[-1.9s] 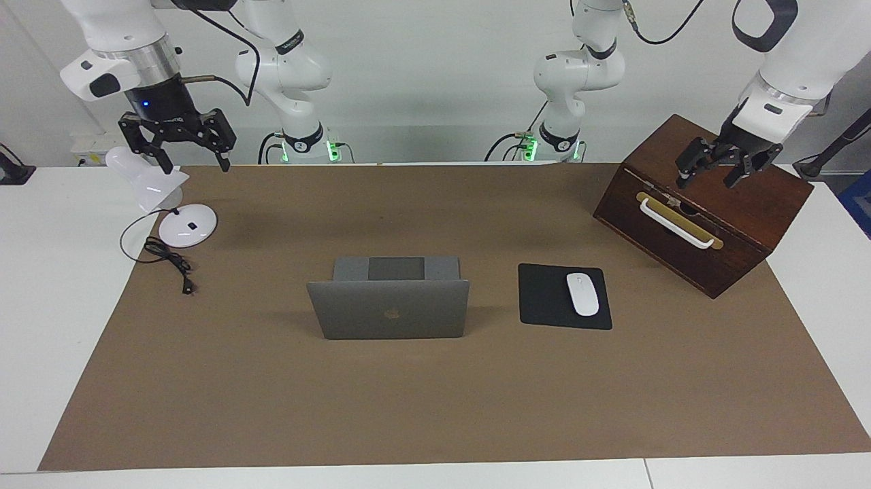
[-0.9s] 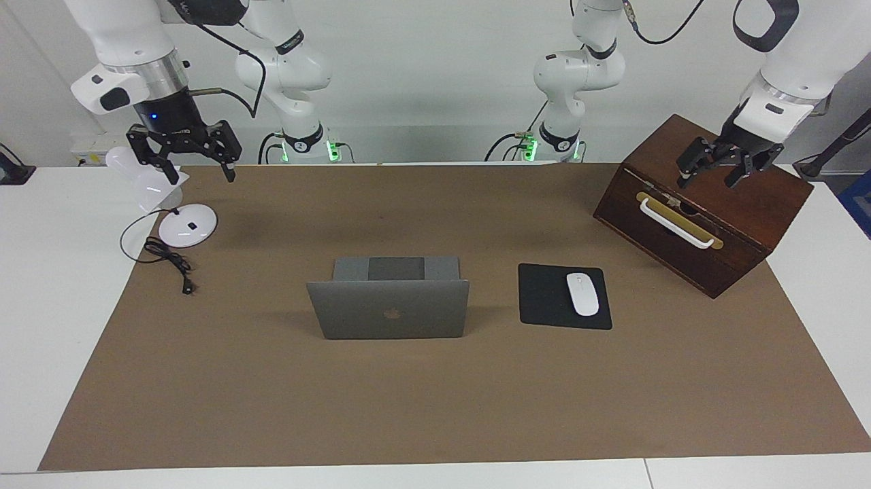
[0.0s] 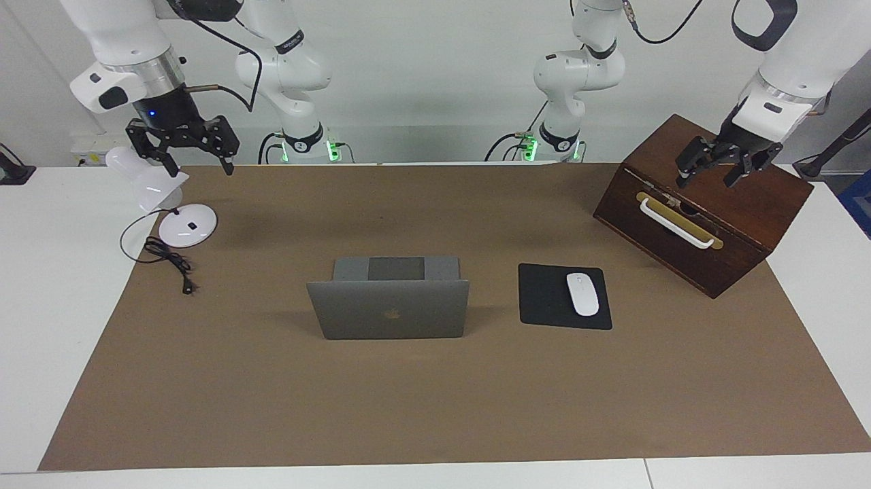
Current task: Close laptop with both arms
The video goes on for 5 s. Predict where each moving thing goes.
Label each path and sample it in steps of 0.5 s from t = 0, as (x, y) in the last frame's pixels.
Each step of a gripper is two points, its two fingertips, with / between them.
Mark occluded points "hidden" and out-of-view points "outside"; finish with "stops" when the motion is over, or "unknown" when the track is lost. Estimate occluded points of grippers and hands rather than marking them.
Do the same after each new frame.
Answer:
robot's left gripper: (683, 184)/(727, 183) (685, 184)/(728, 182) (695, 189)/(708, 188) (712, 199)/(713, 199) (693, 218)/(693, 218) (622, 237)/(623, 237) (563, 230)/(563, 231) (515, 227)/(515, 227) (476, 246)/(476, 246) (465, 258)/(466, 258) (461, 267)/(461, 267)
robot's right gripper: (178, 174)/(229, 173) (171, 184)/(215, 183) (179, 200)/(192, 199) (170, 212)/(170, 212) (145, 269)/(145, 269) (167, 345)/(167, 345) (263, 368)/(264, 368) (318, 361)/(318, 361) (322, 348)/(323, 348) (334, 332)/(334, 332) (336, 327)/(336, 327)

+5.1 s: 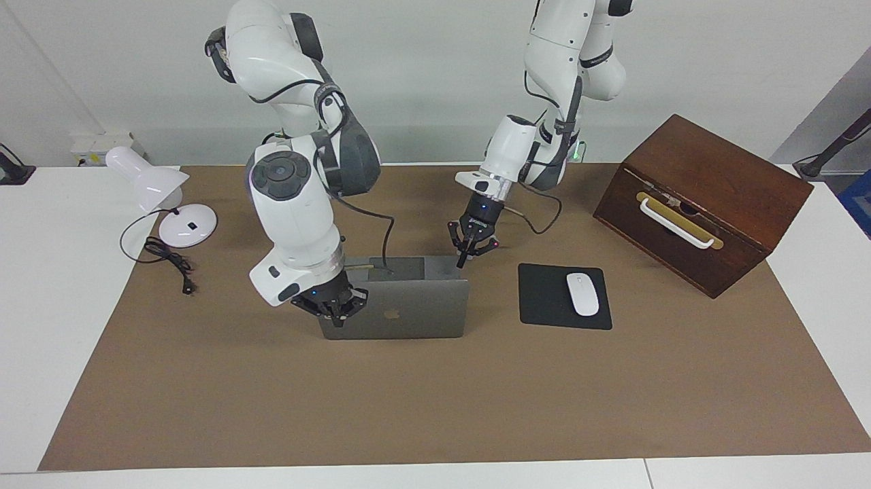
robot's right gripper: (338, 323)/(339, 323) (340, 315)/(340, 315) (345, 303)/(345, 303) (345, 300)/(346, 300) (352, 287)/(352, 287) (359, 270)/(360, 270) (365, 273)/(365, 273) (368, 276)/(368, 276) (369, 281)/(370, 281) stops

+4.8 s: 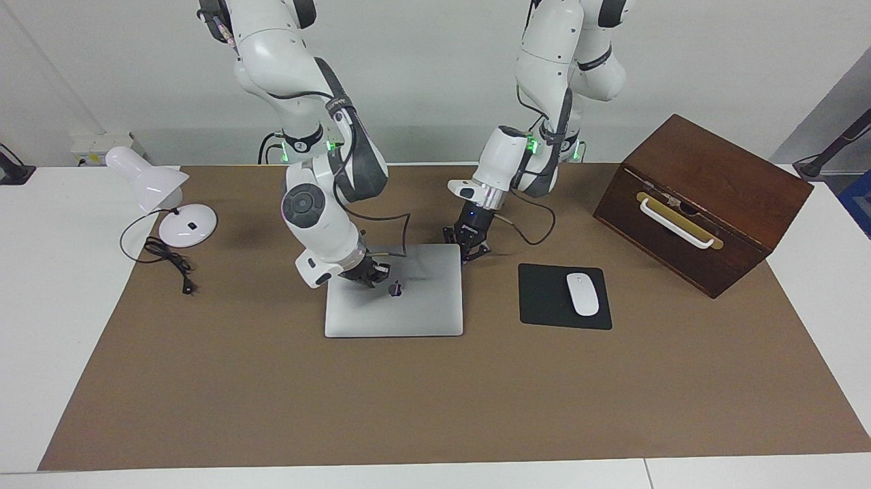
robot's left gripper: (454, 272)/(454, 272) (454, 272)/(454, 272) (454, 272)/(454, 272) (454, 272)/(454, 272) (455, 272)/(455, 273) (459, 268)/(460, 268) (472, 247)/(472, 248) (493, 227)/(493, 227) (531, 208)/(532, 208) (590, 191)/(599, 193) (622, 183)/(661, 188)
robot's right gripper: (372, 284)/(372, 284) (372, 286)/(372, 286) (373, 284)/(373, 284) (370, 268)/(370, 269) (296, 245)/(297, 245) (194, 209)/(195, 209) (177, 189)/(214, 187) (182, 184)/(230, 184) (181, 181)/(228, 182) stops

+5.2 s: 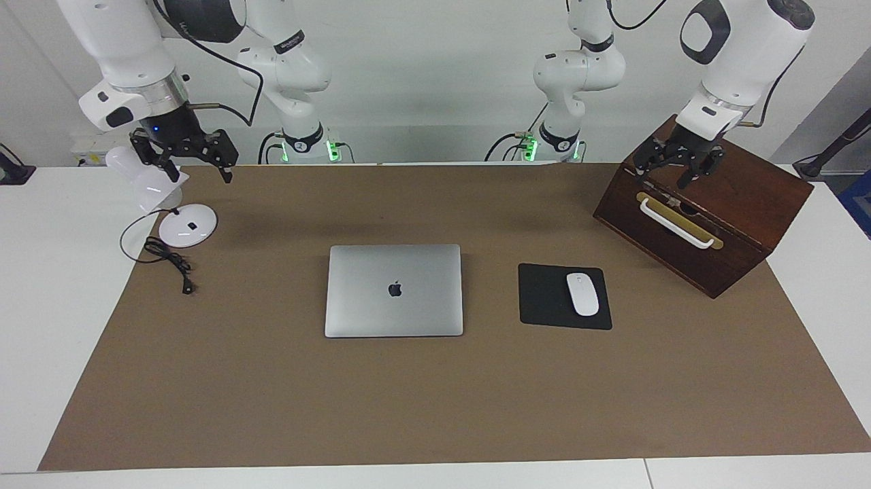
robot's left gripper: (639, 182)/(678, 185) (663, 181)/(705, 183) (676, 190)/(720, 192) (669, 204)/(712, 205) (668, 194)/(711, 195) (668, 187)/(710, 187) stops
robot's right gripper: (178, 179)/(227, 180) (198, 181)/(246, 178) (223, 174)/(272, 168) (232, 167)/(281, 160) (230, 168)/(279, 161) (229, 176)/(278, 168) (207, 182)/(258, 176) (202, 182)/(253, 177) stops

